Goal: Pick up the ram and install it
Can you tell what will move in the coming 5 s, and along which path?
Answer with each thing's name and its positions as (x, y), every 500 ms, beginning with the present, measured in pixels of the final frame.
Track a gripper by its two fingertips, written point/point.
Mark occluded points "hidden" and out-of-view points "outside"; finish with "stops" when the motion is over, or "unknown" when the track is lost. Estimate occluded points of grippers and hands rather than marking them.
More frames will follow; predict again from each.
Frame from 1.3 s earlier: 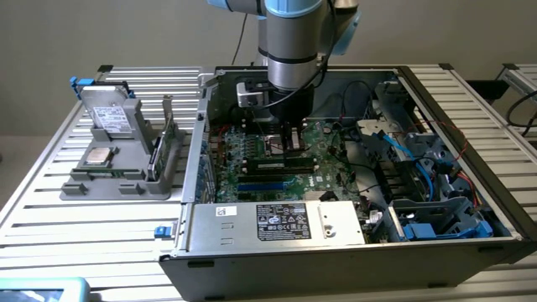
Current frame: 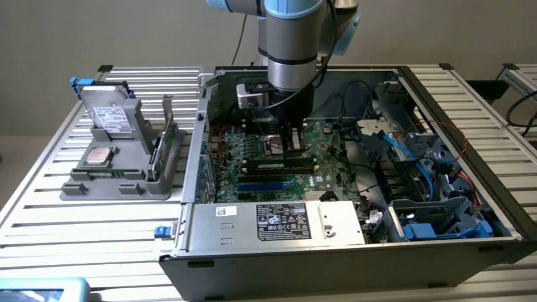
gripper: (288, 163)/(288, 164) (288, 163)/(288, 164) (288, 163)/(288, 164) (287, 162)/(289, 166) (288, 161)/(289, 165) (291, 159)/(292, 163) (295, 157)/(296, 161) stops

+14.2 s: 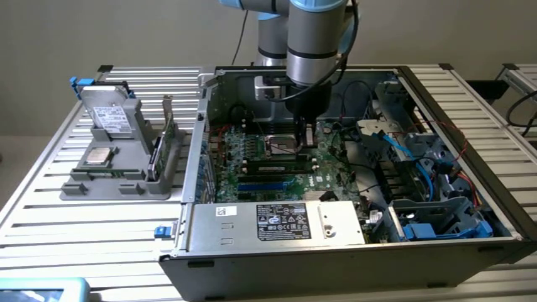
gripper: (300, 160)/(300, 160) (295, 159)/(295, 159) (294, 159)/(294, 159) (290, 160)/(290, 160) (284, 161)/(284, 162) (276, 161)/(276, 161) (273, 160)/(273, 160) stops

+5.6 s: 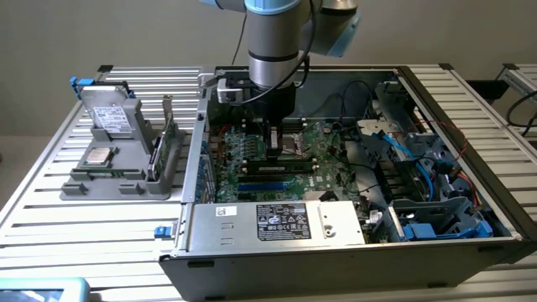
gripper: (271, 162)/(271, 162) (271, 163)/(271, 163) (271, 163)/(271, 163) (272, 163)/(272, 163) (272, 163)/(272, 163) (272, 162)/(272, 162) (273, 160)/(273, 160) (278, 157)/(278, 157) (283, 156)/(283, 156) (287, 155)/(287, 155) (289, 155)/(289, 155)

